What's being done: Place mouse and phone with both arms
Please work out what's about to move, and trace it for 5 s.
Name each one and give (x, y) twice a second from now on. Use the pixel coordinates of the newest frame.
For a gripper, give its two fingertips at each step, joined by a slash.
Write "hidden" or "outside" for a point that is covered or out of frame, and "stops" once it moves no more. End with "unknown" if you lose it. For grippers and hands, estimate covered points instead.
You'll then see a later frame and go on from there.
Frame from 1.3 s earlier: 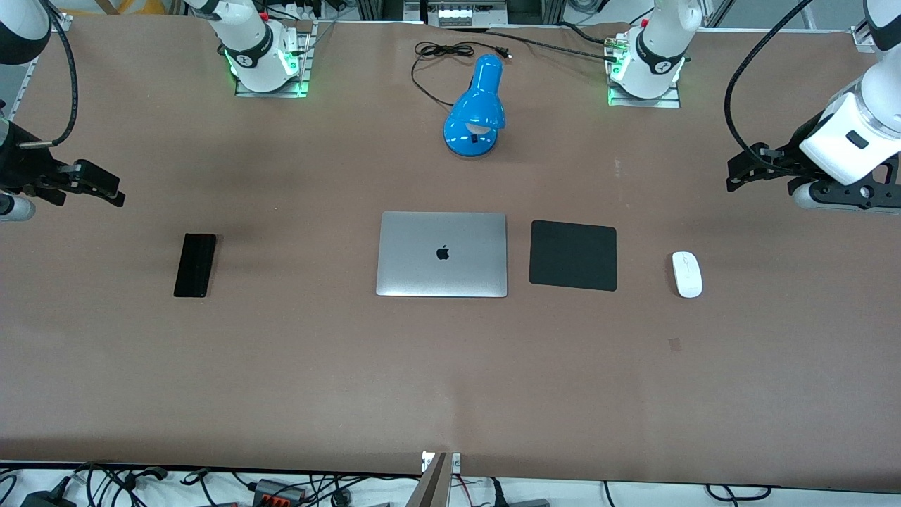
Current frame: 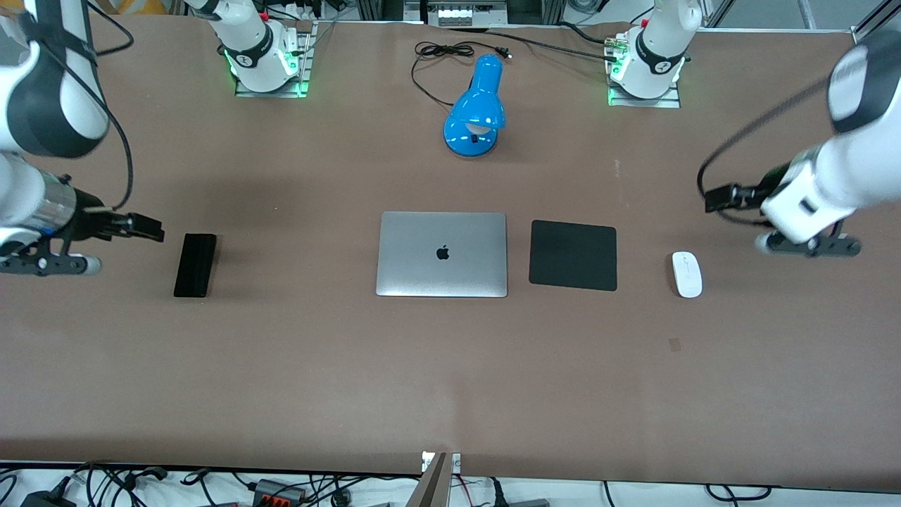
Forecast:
black phone: (196, 265) (196, 265) (196, 265) (196, 265) (196, 265) (199, 265) (213, 265) (227, 266) (271, 261) (322, 257) (340, 254)
white computer mouse: (687, 273) (687, 273) (687, 273) (687, 273) (687, 274) (676, 273) (638, 266) (600, 259) (580, 254) stops
robot's left gripper: (708, 208)/(758, 211) (682, 263)/(723, 263) (672, 276)/(710, 276) (669, 276)/(704, 276) (670, 280)/(703, 279) (673, 283)/(696, 283) (607, 267)/(632, 268) (571, 262)/(594, 263) (565, 261)/(600, 264) (584, 266)/(623, 267) (626, 273)/(667, 275)
robot's right gripper: (113, 237)/(161, 238) (149, 258)/(189, 261) (168, 264)/(204, 269) (173, 263)/(208, 268) (176, 262)/(211, 267) (178, 261)/(212, 266) (181, 260)/(209, 264) (189, 260)/(219, 261) (256, 259)/(288, 259) (309, 254)/(339, 255) (325, 252)/(354, 254)

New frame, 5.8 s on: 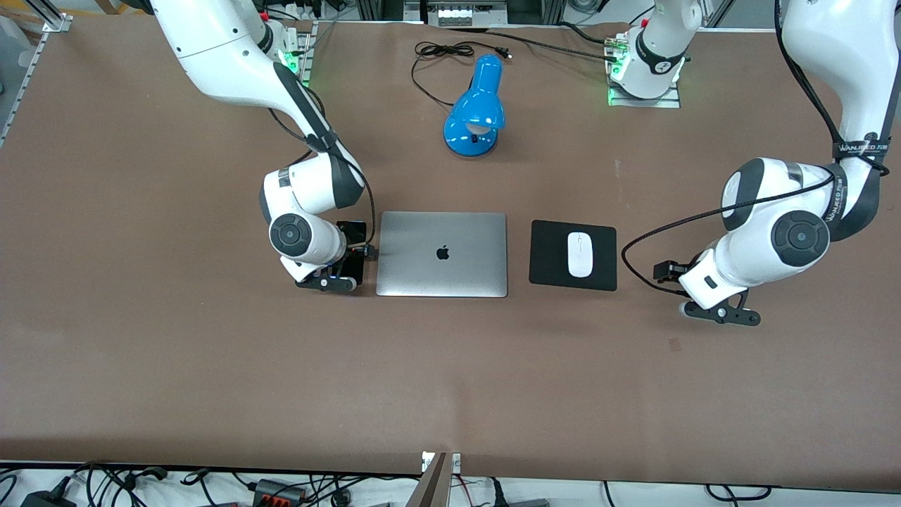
robot's left gripper: (661, 279)/(703, 285) (655, 270)/(696, 277) (659, 276)/(702, 283) (661, 279)/(705, 286) (688, 271)/(736, 277) (730, 227)/(790, 231) (736, 195)/(793, 197) (733, 192)/(790, 194) (738, 197)/(795, 197) (737, 197)/(793, 198) (723, 201)/(778, 204)
robot's right gripper: (333, 250)/(364, 252) (315, 257)/(354, 260) (226, 262)/(272, 265) (119, 256)/(172, 259) (44, 247)/(101, 249) (40, 233)/(99, 235) (59, 195)/(115, 196) (60, 183)/(116, 184) stops

